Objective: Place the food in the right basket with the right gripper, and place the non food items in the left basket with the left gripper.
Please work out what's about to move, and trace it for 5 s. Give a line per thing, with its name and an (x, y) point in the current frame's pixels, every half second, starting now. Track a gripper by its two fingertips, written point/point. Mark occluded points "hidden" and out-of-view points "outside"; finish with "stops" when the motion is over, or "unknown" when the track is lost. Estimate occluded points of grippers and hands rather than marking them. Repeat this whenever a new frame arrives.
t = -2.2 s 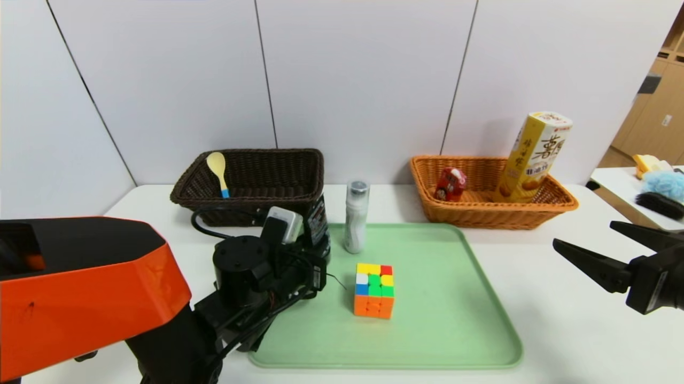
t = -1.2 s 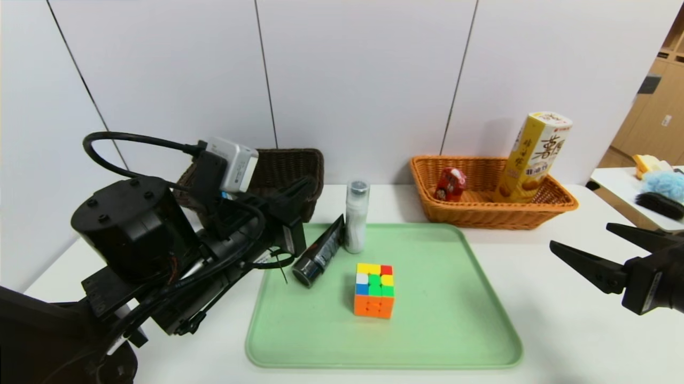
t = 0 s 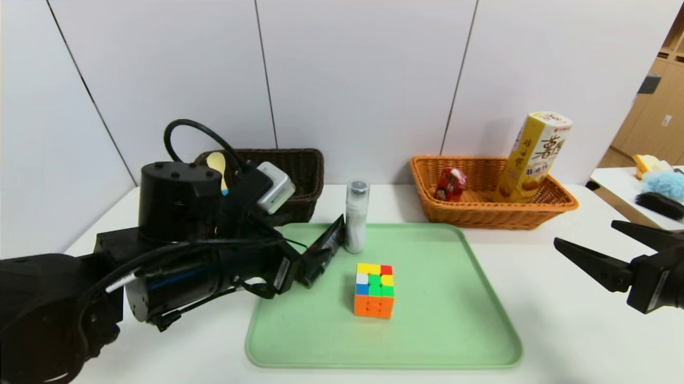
black cosmetic tube: (320, 252) (320, 252) (320, 252) (320, 252) (319, 250) (323, 249) (321, 242) (315, 230) (307, 170) (263, 136) (244, 146)
white bottle with clear cap: (356, 217) (356, 217) (356, 217) (356, 217) (357, 216) (371, 220) stops
robot's left gripper: (290, 221)/(327, 250) (285, 214)/(316, 256) (289, 238)/(314, 280) (293, 241)/(319, 279) (300, 241)/(328, 274) (305, 248)/(323, 269) (305, 252)/(319, 267) (293, 235)/(307, 250) (288, 177)/(305, 189) (244, 137)/(264, 142) (226, 149)/(244, 153)
robot's right gripper: (570, 247)/(626, 230) (578, 252)/(635, 234) (587, 257)/(644, 237) (592, 253)/(648, 232) (590, 262)/(644, 239) (589, 265)/(643, 241) (588, 265)/(642, 241) (583, 272)/(634, 248) (578, 281)/(629, 256) stops

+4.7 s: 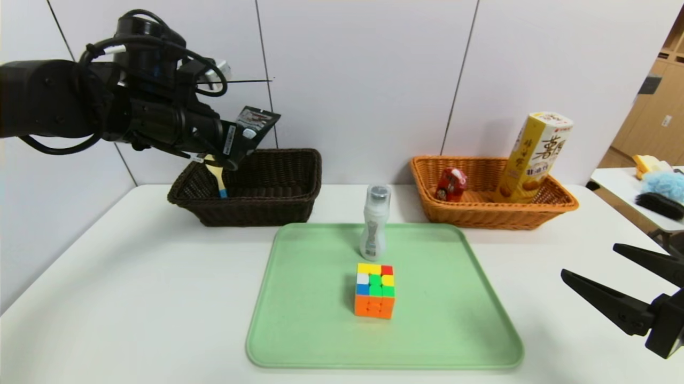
black cosmetic tube: (248, 135) (242, 151) (244, 172) (247, 191) stops
robot's left gripper: (233, 140)/(253, 145) (228, 155)/(245, 158) (225, 171)/(242, 173) (219, 169)/(248, 172) (239, 134)/(277, 136) (295, 166)/(340, 173) (329, 190)/(378, 204) (344, 211)/(392, 229) (347, 222)/(391, 239) (342, 212)/(384, 226) (351, 213)/(392, 229)

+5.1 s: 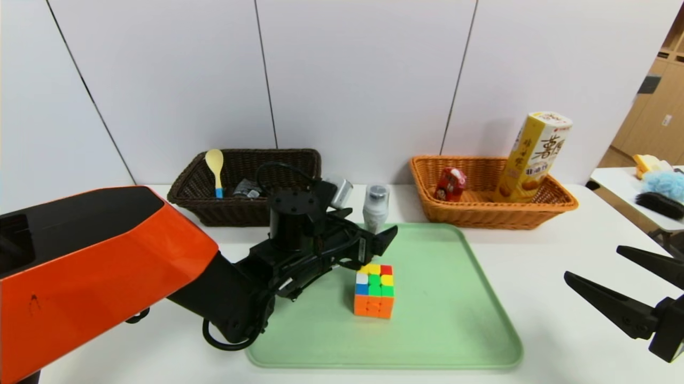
white bottle with clear cap: (374, 223) (374, 223) (371, 220) (374, 213) (336, 183) (295, 151) (262, 138) (260, 166) (254, 177) (246, 178) hidden
robot's left gripper: (352, 213)/(393, 229) (357, 210)/(397, 227) (371, 218)/(385, 224) (373, 215)/(385, 221) (374, 180)/(387, 185) (299, 117)/(311, 120) (259, 142)/(270, 145) (250, 148)/(269, 155) (242, 131)/(274, 142) (276, 92)/(321, 103) (319, 201)/(365, 235)

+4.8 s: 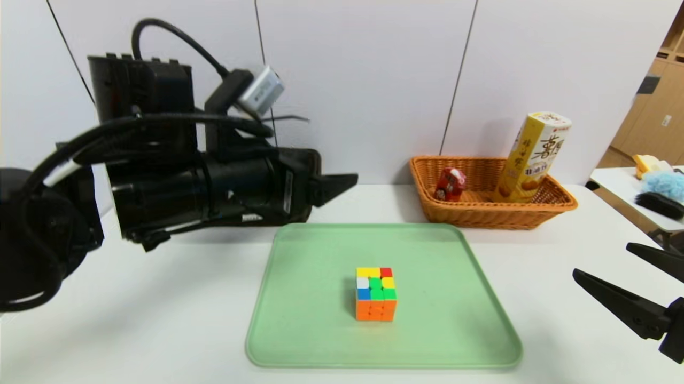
Rubik's cube: (376, 294) (376, 294) (376, 294) (376, 294) (374, 293) (372, 290) (371, 289) (370, 284) (363, 259) (330, 193) (315, 193)
robot's left gripper: (305, 161)/(352, 184) (331, 224)/(375, 262) (346, 257)/(390, 304) (354, 268)/(397, 317) (357, 270)/(398, 315) (352, 260)/(393, 300) (357, 266)/(390, 300) (362, 271)/(384, 294) (366, 246)/(389, 268) (317, 164)/(339, 176) (277, 126)/(280, 127)

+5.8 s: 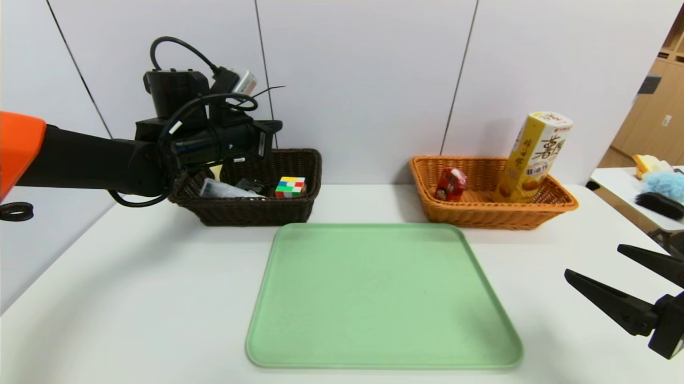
robot's left gripper: (279, 126)/(280, 126) (275, 131)/(277, 131) (262, 117)/(285, 128) (242, 122)/(276, 135) (206, 130)/(248, 143) (128, 137)/(187, 152) (13, 215)/(97, 228) outside/(74, 293) outside/(66, 330) outside outside
robot's right gripper: (582, 280)/(634, 256) (585, 279)/(637, 255) (588, 279)/(641, 254) (591, 278)/(644, 253) (597, 271)/(651, 245) (621, 280)/(676, 253) (651, 314)/outside (671, 377)/outside outside stops

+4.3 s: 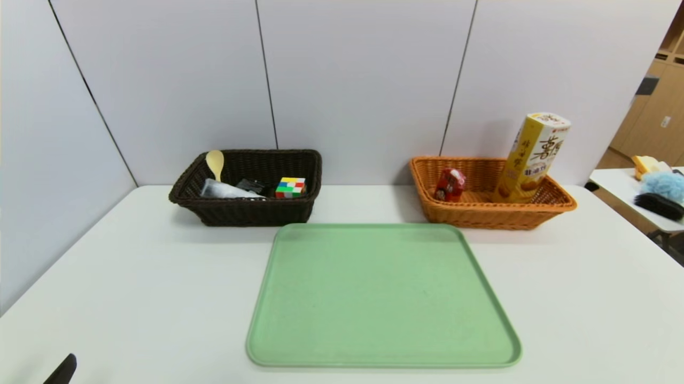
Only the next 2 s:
robot's left gripper: outside/(57, 370) outside stops

